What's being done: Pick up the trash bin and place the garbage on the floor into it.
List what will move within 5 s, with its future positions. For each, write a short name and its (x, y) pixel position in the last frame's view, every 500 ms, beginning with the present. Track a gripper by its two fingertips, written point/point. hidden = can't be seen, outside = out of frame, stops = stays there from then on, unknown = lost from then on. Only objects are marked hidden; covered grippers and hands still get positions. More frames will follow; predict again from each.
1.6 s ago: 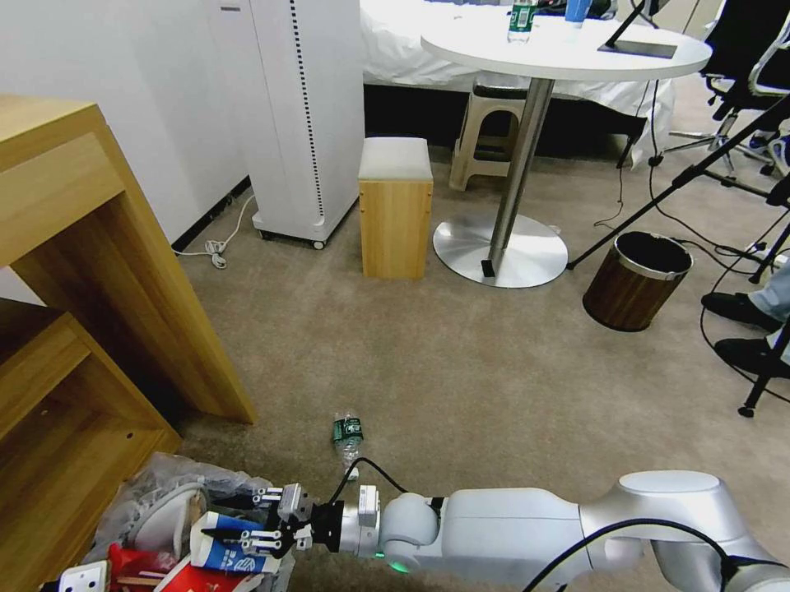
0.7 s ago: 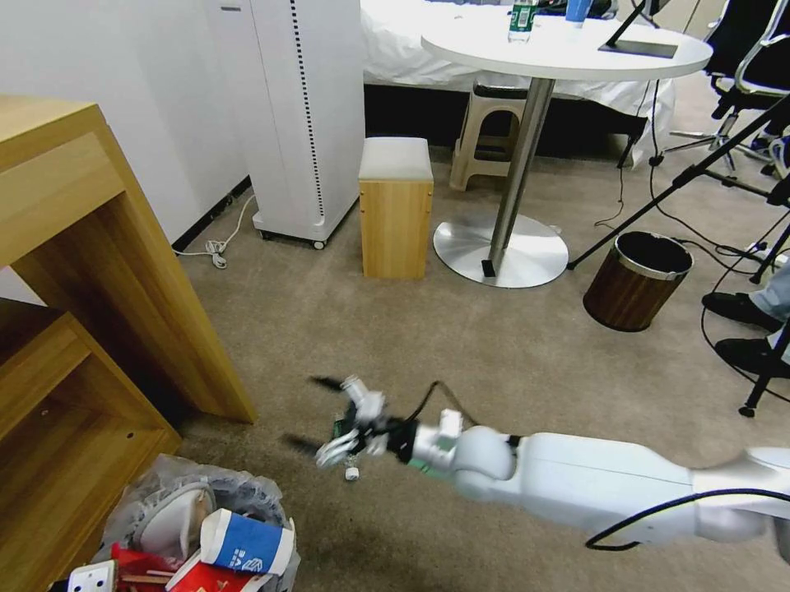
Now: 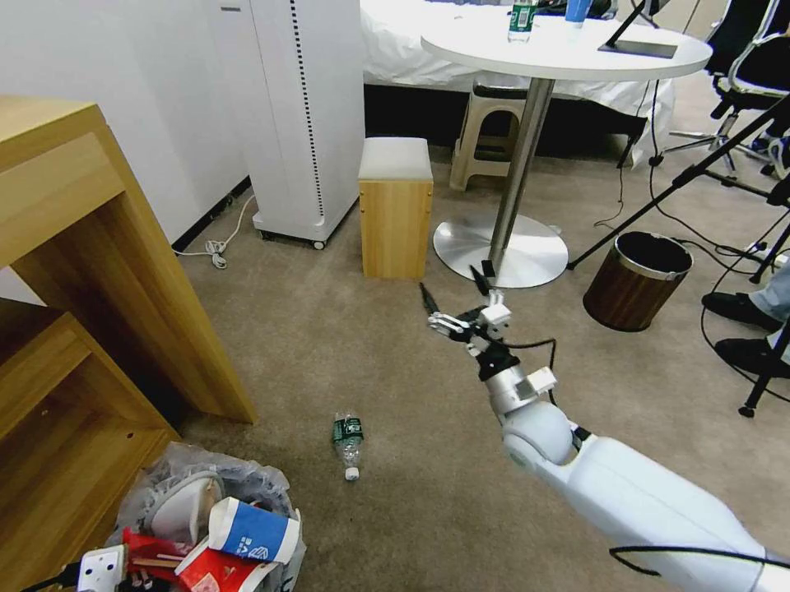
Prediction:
clear plastic bottle with green label: (348, 444) (348, 444) (348, 447) (347, 460) (346, 473) stops
trash bin with plastic liner: (206, 528) (208, 529) (209, 531) (205, 533) (200, 535) (196, 539) (191, 546) stops
blue and white paper cup: (253, 533) (255, 536) (256, 538) (253, 539) (250, 540) (246, 546) (241, 554) stops
robot's left gripper: (137, 557)/(138, 557) (141, 558)/(141, 558) (142, 559)/(143, 559) (139, 563)/(140, 563) (134, 563)/(134, 563) (127, 574)/(127, 574) (120, 585)/(120, 585) stops
robot's right gripper: (469, 268)/(420, 287) (486, 302)/(436, 318) (472, 315)/(424, 335) (464, 316)/(417, 338) (430, 336)/(388, 359) (399, 385)/(360, 382) (379, 446)/(338, 445) (384, 453)/(343, 456) (380, 447)/(340, 452) (366, 455)/(327, 463) (359, 461)/(320, 471)

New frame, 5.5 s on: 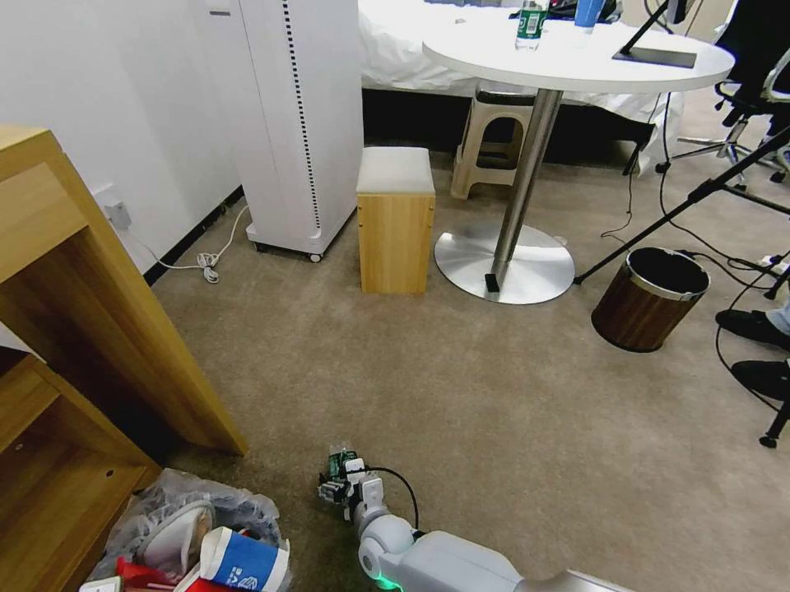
clear plastic bottle with green label: (346, 479) (348, 476) (354, 465) (343, 419) (257, 401) (157, 517) (195, 530) (217, 543) (219, 536) (230, 548) (246, 572)
blue and white paper cup: (243, 561) (246, 560) (246, 559) (244, 552) (240, 547) (234, 553) (231, 554) (225, 557) (221, 552) (223, 553) (226, 558)
robot's left gripper: (126, 584)/(126, 584) (129, 582)/(129, 582) (129, 581)/(130, 581) (127, 574)/(127, 574) (125, 568)/(125, 568) (117, 580)/(118, 580) (114, 581)/(115, 581) (117, 578)/(118, 578) (118, 581)/(118, 581) (114, 590)/(115, 590) (114, 589)/(115, 589)
robot's right gripper: (361, 465)/(321, 475) (361, 463)/(331, 472) (355, 455)/(347, 458) (355, 384)/(350, 387) (219, 396)/(213, 403) (126, 537)/(117, 547) (186, 541)/(177, 548) (215, 546)/(208, 552) (213, 531)/(206, 536) (224, 522)/(188, 548) (244, 514)/(189, 559)

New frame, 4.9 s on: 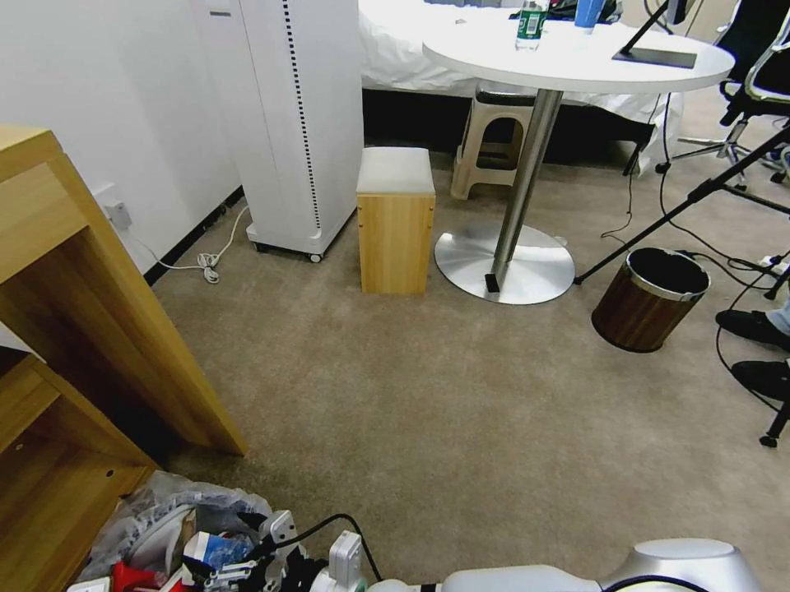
clear plastic bottle with green label: (244, 571) (254, 575) (263, 574) (330, 561) (364, 549) stops
trash bin with plastic liner: (181, 553) (185, 554) (191, 557) (204, 562) (212, 567) (239, 562) (248, 527) (243, 523) (236, 520) (230, 527) (226, 533)
blue and white paper cup: (226, 557) (227, 562) (228, 570) (243, 571) (249, 574) (270, 565) (279, 517) (269, 508) (263, 506) (259, 513) (256, 522)
robot's left gripper: (114, 590)/(115, 589) (117, 590)/(117, 590) outside outside outside (167, 590)/(167, 590) (181, 546)/(182, 546) (171, 544)/(172, 544) (165, 538)/(165, 538) (160, 547)/(160, 547) (156, 555)/(156, 555)
robot's right gripper: (241, 517)/(186, 561) (260, 491)/(209, 536) (294, 378)/(246, 410) (414, 280)/(370, 306) (454, 293)/(411, 317) (485, 319)/(449, 361) (464, 378)/(451, 432) (411, 443)/(425, 498) (409, 451)/(425, 500) (382, 472)/(399, 522) (375, 502)/(391, 553)

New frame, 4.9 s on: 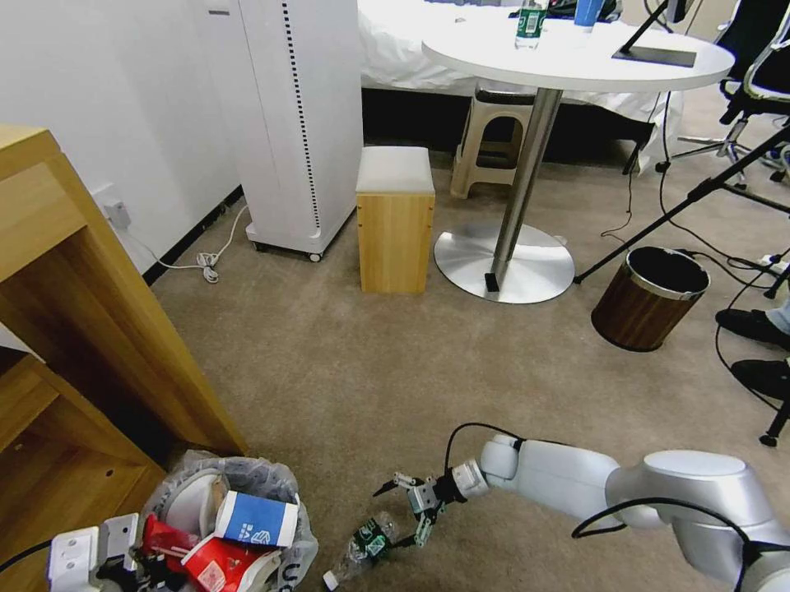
clear plastic bottle with green label: (364, 549) (364, 549) (364, 551) (364, 550) (361, 547) (356, 524) (363, 475) (307, 422) (206, 522) (225, 525) (232, 525)
robot's right gripper: (376, 498)/(393, 549) (369, 507)/(382, 559) (368, 523)/(377, 576) (377, 523)/(384, 576) (376, 527)/(379, 554) (370, 519)/(372, 535) (384, 461)/(384, 478) (331, 409)/(330, 427) (238, 506)/(237, 528) (256, 515)/(255, 535) (263, 511)/(263, 531)

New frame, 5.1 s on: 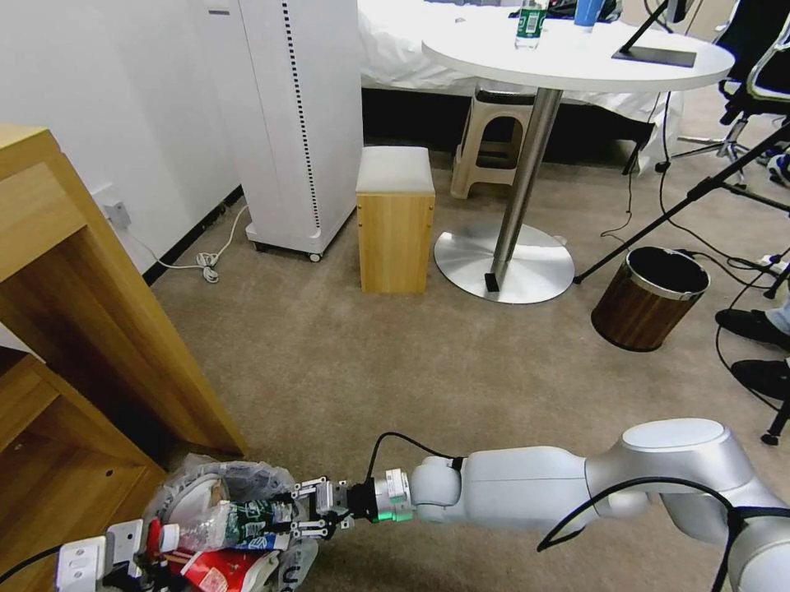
clear plastic bottle with green label: (230, 524) (241, 512) (242, 506) (244, 498) (254, 488) (250, 489) (238, 493) (213, 500) (197, 510) (175, 514) (154, 517)
trash bin with plastic liner: (227, 535) (230, 534) (231, 533) (235, 527) (247, 519) (243, 521) (232, 525) (206, 532) (190, 538) (179, 540) (168, 543)
blue and white paper cup: (252, 528) (253, 529) (254, 524) (256, 518) (266, 509) (262, 507) (250, 509) (226, 515) (209, 523) (193, 524) (177, 525)
robot's left gripper: (159, 557)/(159, 557) (161, 557)/(162, 557) (163, 554)/(163, 554) (166, 542)/(166, 542) (181, 530)/(181, 530) (181, 526)/(182, 526) (164, 548)/(164, 548) (136, 580)/(136, 580) outside outside outside
robot's right gripper: (262, 510)/(261, 530) (265, 487)/(261, 534) (271, 454)/(264, 521) (338, 376)/(328, 438) (419, 368)/(403, 425) (425, 372)/(406, 425) (413, 373)/(394, 426) (409, 379)/(390, 433) (420, 394)/(403, 450) (427, 400)/(411, 457) (435, 401)/(419, 459)

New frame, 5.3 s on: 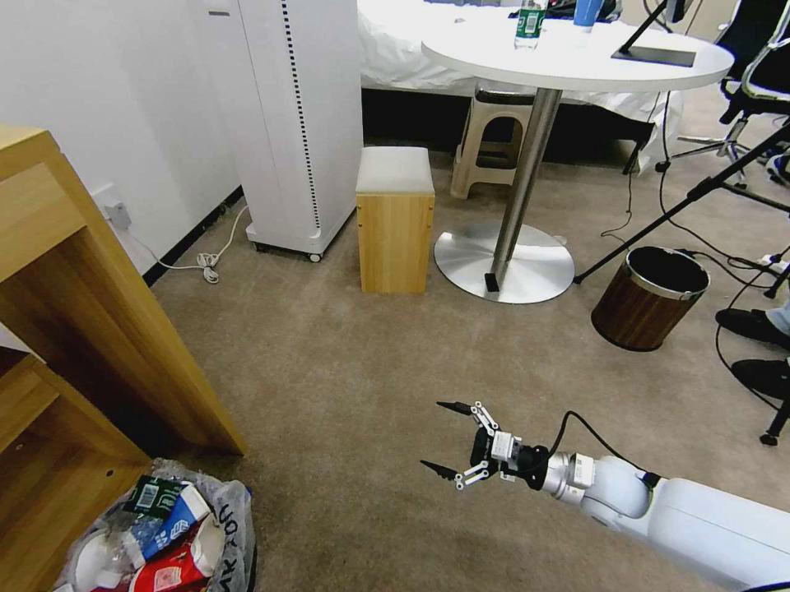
robot's left gripper: outside outside outside outside (19, 477)/(119, 459) (61, 422)/(150, 412) (71, 412)/(159, 397) (71, 417)/(159, 400) (83, 435)/(168, 420) stops
robot's right gripper: (440, 406)/(425, 464) (446, 403)/(431, 461) (464, 385)/(443, 438) (486, 369)/(460, 419) (652, 294)/(586, 300) (732, 328)/(652, 329) (744, 335)/(659, 334) (732, 347)/(648, 346) (726, 357)/(645, 353) stops

